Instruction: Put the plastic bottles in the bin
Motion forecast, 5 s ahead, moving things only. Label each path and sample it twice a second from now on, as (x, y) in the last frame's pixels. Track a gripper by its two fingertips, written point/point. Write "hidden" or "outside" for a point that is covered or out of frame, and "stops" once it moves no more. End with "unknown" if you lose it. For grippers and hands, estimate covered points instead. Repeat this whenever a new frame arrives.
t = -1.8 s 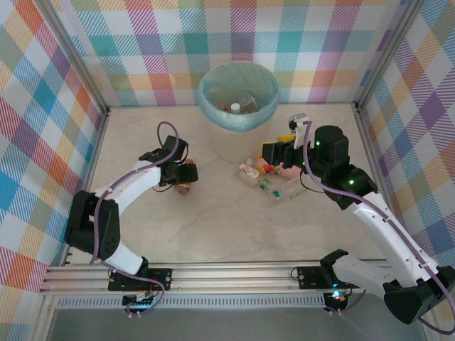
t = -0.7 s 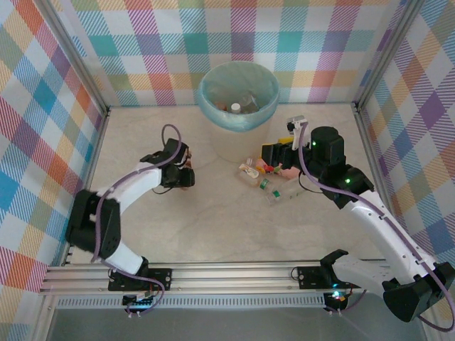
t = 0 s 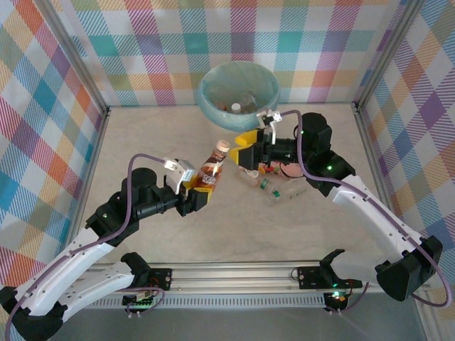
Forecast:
brown tea bottle: (210, 170) (214, 173) (213, 161) (222, 88) (236, 97) (231, 100) stops
robot's left gripper: (201, 179)/(210, 190) (205, 183)/(213, 196) (195, 174)/(210, 194) (173, 174)/(194, 192) (167, 180)/(190, 195) (167, 179)/(189, 194) (165, 179)/(189, 193) (164, 179)/(188, 192) (183, 180)/(203, 190) (249, 177)/(264, 196) (282, 182)/(292, 203)
robot's right gripper: (229, 151)/(236, 139) (221, 156)/(225, 147) (222, 139)/(225, 133) (228, 74)/(236, 68) (236, 79)/(242, 75) (227, 90)/(235, 85) (227, 95)/(236, 89) (226, 84)/(244, 75) (251, 82)/(269, 75) (300, 138)/(321, 133) (340, 147)/(367, 144)

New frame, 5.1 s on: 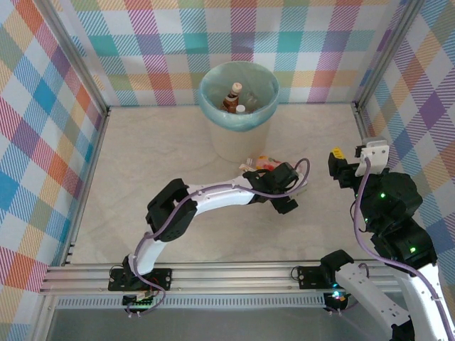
large clear bottle: (287, 190) (286, 189) (286, 188) (252, 177) (218, 166) (217, 168) (220, 168) (224, 166) (227, 158) (230, 143) (239, 126)
robot's left gripper: (283, 181)/(293, 202) (284, 183)/(292, 199) (280, 182)/(288, 195) (242, 165)/(253, 179) (206, 166)/(220, 179) (204, 168)/(217, 182) (210, 169)/(223, 183) (215, 166)/(227, 181) (209, 158)/(228, 179) (186, 151)/(211, 175) (166, 156)/(192, 179)
robot's right gripper: (339, 147)/(366, 144) (337, 148)/(365, 144) (332, 147)/(358, 143) (295, 141)/(316, 132) (262, 140)/(275, 129) (240, 150)/(250, 137) (220, 159)/(229, 146) (216, 161)/(223, 152) (217, 151)/(227, 141) (227, 129)/(241, 118) (245, 87)/(265, 74)

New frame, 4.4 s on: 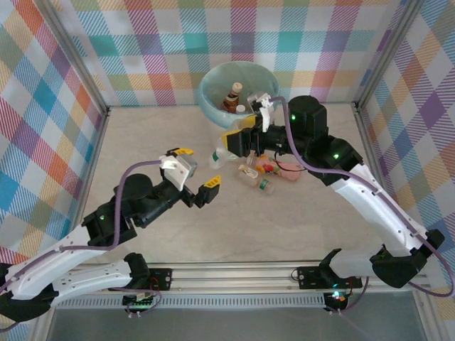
large clear bottle: (228, 146) (237, 130) (246, 113) (253, 100) (252, 103) (251, 101) stops
robot's left gripper: (192, 151)/(217, 175) (167, 154)/(194, 178) (159, 160)/(186, 181) (151, 165)/(178, 184) (152, 166)/(179, 185) (155, 166)/(182, 185) (152, 166)/(181, 183) (154, 167)/(182, 185) (185, 169)/(211, 187) (198, 169)/(226, 177) (188, 172)/(216, 173)
robot's right gripper: (224, 135)/(236, 124) (244, 95)/(263, 82) (252, 65)/(272, 56) (251, 83)/(268, 78) (245, 86)/(263, 81) (246, 81)/(260, 77) (245, 87)/(255, 84) (240, 87)/(256, 83) (264, 79)/(285, 73) (269, 163)/(285, 158) (261, 182)/(276, 179)

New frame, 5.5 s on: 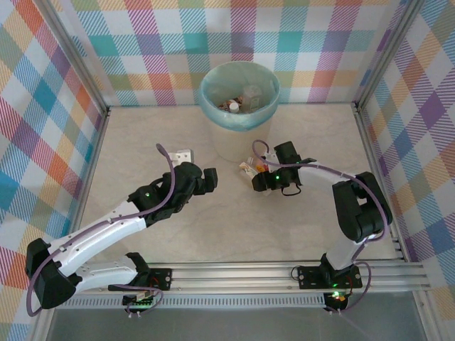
small clear bottle with green cap: (255, 178) (255, 178) (254, 177) (250, 179) (239, 178) (233, 177) (229, 179) (224, 181) (225, 143) (229, 99) (238, 88)
robot's left gripper: (183, 172)/(210, 171) (178, 172)/(206, 171) (172, 174)/(200, 172) (161, 171)/(188, 166) (195, 171)/(218, 167) (209, 167)/(227, 166) (208, 168)/(225, 167) (207, 167)/(218, 167) (195, 155)/(207, 155) (211, 71)/(229, 73) (228, 58)/(244, 61)
robot's right gripper: (256, 186)/(268, 183) (254, 187)/(266, 184) (254, 188)/(262, 186) (251, 191)/(258, 189) (241, 192)/(246, 187) (235, 192)/(239, 186) (230, 192)/(233, 186) (225, 196)/(228, 189) (233, 181)/(243, 167) (254, 167)/(273, 154) (259, 171)/(278, 157)

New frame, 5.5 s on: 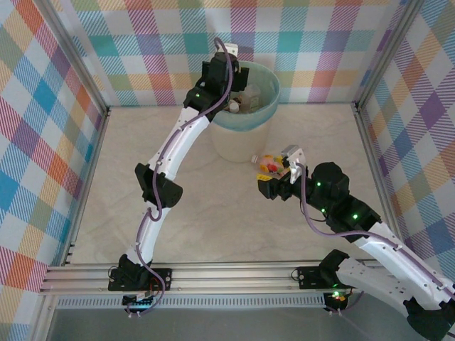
brown tea bottle: (232, 105) hidden hidden (236, 98) stops
small clear bottle with green cap: (232, 94) (229, 98) (225, 101) stops
pink fruit-label bottle: (279, 168) (279, 168) (279, 168) (279, 168) (279, 168) (279, 170) (273, 175) (262, 185) (257, 190) (249, 187) (233, 180)
robot's left gripper: (214, 63)/(240, 69) (218, 77)/(236, 79) (218, 87)/(237, 87) (206, 62)/(232, 62) (188, 123)/(211, 125) (165, 134)/(191, 135) (164, 138)/(190, 137) (162, 140)/(188, 140) (155, 140)/(183, 138) (145, 149)/(173, 145) (168, 160)/(191, 158)
robot's right gripper: (259, 174)/(278, 159) (258, 176)/(276, 161) (255, 178)/(274, 164) (272, 157)/(295, 150) (279, 163)/(300, 156) (275, 173)/(293, 166) (265, 182)/(281, 173) (257, 199)/(272, 188) (253, 203)/(268, 192) (250, 202)/(260, 195) (232, 197)/(239, 187)

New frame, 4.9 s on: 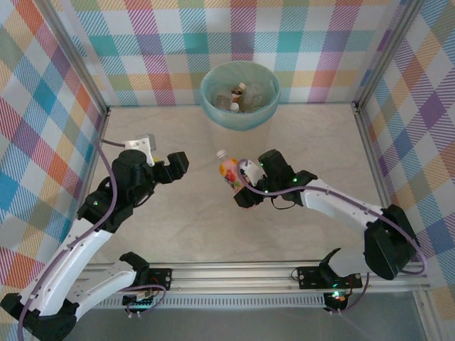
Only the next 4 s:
pink fruit-label bottle: (235, 179) (222, 184) (216, 185) (220, 149) (226, 103) (232, 58) (235, 84) (238, 94) (240, 97)
robot's left gripper: (158, 158)/(184, 156) (197, 160)/(211, 159) (202, 159)/(207, 159) (189, 145)/(194, 145) (176, 90)/(183, 90) (213, 29)/(222, 31) (234, 56)/(241, 59) (239, 63)/(245, 65) (240, 63)/(246, 66)
robot's right gripper: (236, 198)/(245, 189) (221, 202)/(226, 191) (218, 206)/(222, 195) (213, 193)/(222, 175) (247, 160)/(270, 142) (252, 164)/(277, 148) (252, 171)/(276, 156) stops

